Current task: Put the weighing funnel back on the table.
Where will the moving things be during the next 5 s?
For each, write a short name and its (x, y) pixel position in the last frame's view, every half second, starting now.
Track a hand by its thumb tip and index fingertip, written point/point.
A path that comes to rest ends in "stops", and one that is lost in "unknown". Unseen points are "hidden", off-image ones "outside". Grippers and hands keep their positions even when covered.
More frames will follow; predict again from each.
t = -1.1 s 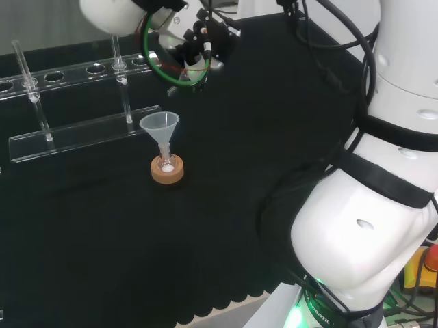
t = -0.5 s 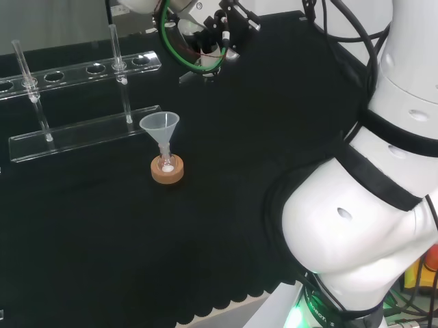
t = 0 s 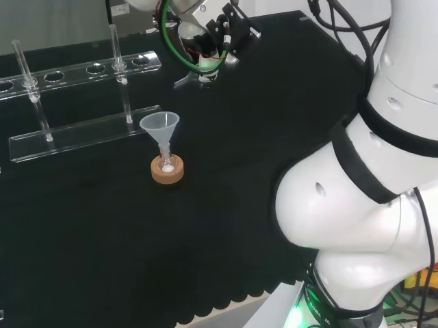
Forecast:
clear glass weighing funnel: (192, 79) (192, 79) (204, 76) (214, 77) (209, 83) (206, 92) (205, 101) (204, 109) (202, 119) (197, 124) (197, 131)
five-fingered robot hand: (196, 70)/(206, 82) (197, 70)/(206, 82) (210, 68)/(218, 81) (221, 68)/(227, 81) (216, 74)/(222, 88) (212, 84)/(218, 97) (211, 93)/(217, 106) (211, 101)/(216, 115) (208, 111)/(214, 125) (203, 118)/(209, 131) (202, 124)/(208, 137)

